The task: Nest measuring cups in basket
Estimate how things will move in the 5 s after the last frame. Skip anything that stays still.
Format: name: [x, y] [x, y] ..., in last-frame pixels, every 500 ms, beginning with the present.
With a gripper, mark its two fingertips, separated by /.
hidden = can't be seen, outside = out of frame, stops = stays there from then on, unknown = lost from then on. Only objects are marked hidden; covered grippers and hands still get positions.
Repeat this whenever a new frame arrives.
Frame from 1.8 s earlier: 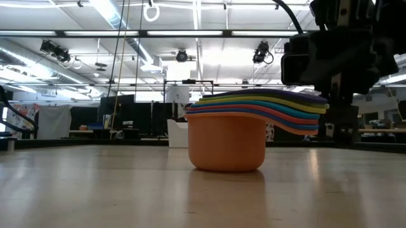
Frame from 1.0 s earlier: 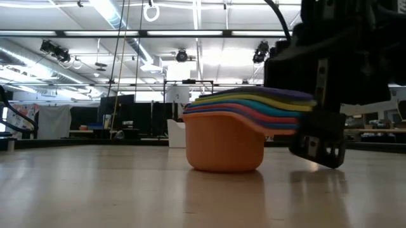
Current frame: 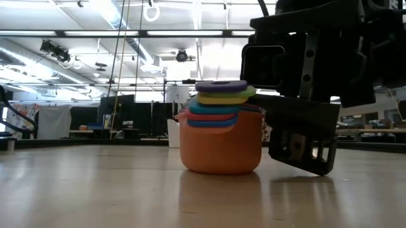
stack of colorful measuring cups: [220, 128] [220, 128] [220, 128] [220, 128] [220, 128] [218, 128] [216, 128] [213, 128] stops
robot's left gripper: outside [115, 126]/[130, 119] [163, 181]/[179, 183] [179, 184]/[195, 187] [176, 186]/[192, 190] [173, 188]/[188, 191] [170, 186]/[185, 190] stops
robot's right gripper: [270, 43]/[267, 113] [264, 47]/[262, 115] [261, 50]/[258, 117] [257, 51]/[256, 117] [282, 25]/[270, 99] [272, 36]/[263, 105] [343, 17]/[305, 101] [388, 41]/[313, 115] [319, 123]/[268, 154] [281, 129]/[251, 157] [330, 149]/[279, 169]

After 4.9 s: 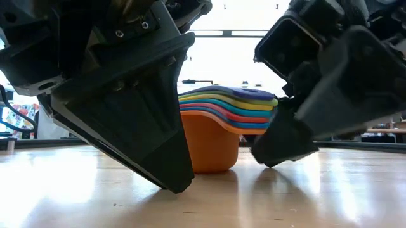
stack of colorful measuring cups: [212, 128] [212, 128] [212, 128] [212, 128] [212, 128] [212, 128] [220, 129] [214, 130] [210, 130] [207, 130] [208, 125]
robot's left gripper: [169, 188]/[184, 192] [167, 190]/[182, 194] [166, 191]/[180, 197] [166, 191]/[180, 197] [157, 179]/[170, 184] [167, 171]/[179, 175] [192, 173]/[204, 178] [200, 174]/[212, 180] [200, 175]/[212, 181] [201, 174]/[212, 181] [209, 170]/[221, 177]
robot's right gripper: [309, 138]/[267, 163] [377, 192]/[306, 196] outside/[405, 175] [349, 141]/[345, 146] [340, 97]/[330, 139] [286, 47]/[293, 108] [270, 48]/[280, 105] [263, 72]/[274, 123] [252, 93]/[264, 137] [235, 78]/[245, 122] [210, 76]/[219, 126]

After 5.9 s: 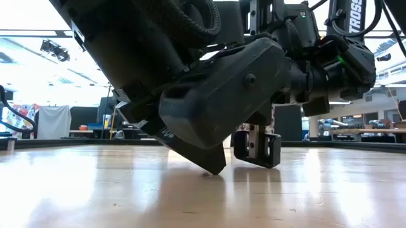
stack of colorful measuring cups: [209, 117] [200, 114] [193, 106] [196, 83] [202, 66] [206, 65] [203, 70] [199, 74] [202, 81] [206, 92] [203, 97]
robot's left gripper: [202, 172]/[213, 178] [139, 146]/[148, 149] [86, 81]/[95, 81] [87, 66]/[96, 67] [109, 43]/[114, 43] [106, 34]/[107, 33] [122, 39]/[122, 39] [127, 45]/[127, 45] stops
robot's right gripper: [200, 88]/[202, 109] [198, 90]/[198, 109] [193, 92]/[194, 107] [207, 65]/[207, 76] [192, 51]/[194, 58] [204, 53]/[205, 59] [196, 68]/[197, 75] [189, 60]/[188, 66] [202, 73]/[201, 78] [206, 85]/[206, 90] [202, 86]/[203, 92]

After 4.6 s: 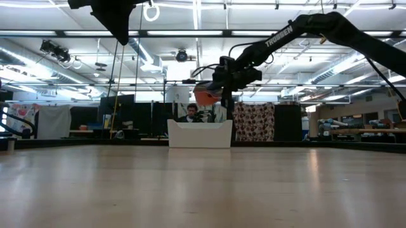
stack of colorful measuring cups: [207, 94] [202, 98] [193, 94] [191, 96] [194, 103] [197, 109] [190, 101] [183, 93] [176, 85] [196, 55] [213, 47]
robot's left gripper: [126, 47]/[126, 47] [126, 46]/[126, 46] [120, 45]/[121, 45] [119, 42]/[119, 42] [118, 40]/[118, 40] [118, 39]/[118, 39] [116, 35]/[116, 35] [115, 31]/[115, 31] [112, 25]/[112, 25] [108, 20]/[108, 20] [111, 21]/[111, 21]
robot's right gripper: [207, 88]/[207, 93] [201, 83]/[202, 90] [197, 73]/[199, 80] [181, 65]/[183, 73] [196, 98]/[200, 104] [191, 103]/[195, 108] [172, 98]/[176, 105] [174, 81]/[177, 88] [167, 61]/[170, 69] [190, 25]/[192, 34] [222, 22]/[224, 30]

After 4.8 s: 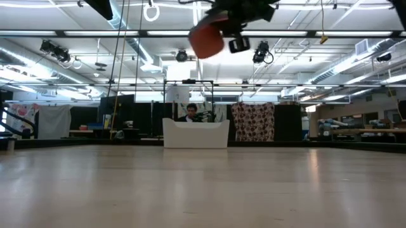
stack of colorful measuring cups: [207, 37] [222, 61] [213, 82] [198, 103] [192, 115] [193, 122] stops
robot's left gripper: [111, 21]/[111, 21] [111, 21]/[111, 21] [109, 22]/[109, 22] [110, 23]/[110, 23] [110, 29]/[110, 29] [110, 29]/[110, 29] [110, 29]/[111, 29] [111, 28]/[112, 28] [128, 38]/[129, 38] [168, 64]/[168, 64] [173, 74]/[174, 73]
robot's right gripper: [207, 11]/[210, 20] [220, 38]/[221, 46] [193, 62]/[193, 69] [184, 86]/[183, 93] [178, 96]/[178, 103] [179, 107]/[180, 114] [182, 113]/[183, 120] [181, 109]/[184, 122] stops

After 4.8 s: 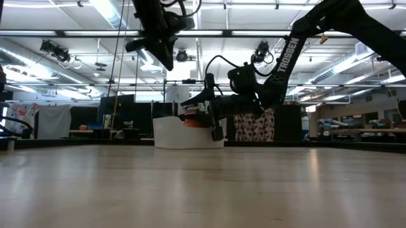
robot's left gripper: [173, 71]/[173, 71] [175, 81]/[179, 79] [184, 99]/[190, 97] [181, 110]/[187, 107] [178, 112]/[184, 109] [190, 113]/[195, 110] [190, 118]/[195, 114] [191, 124]/[195, 119] [187, 130]/[191, 127] [189, 130]/[193, 126] [193, 128]/[197, 124]

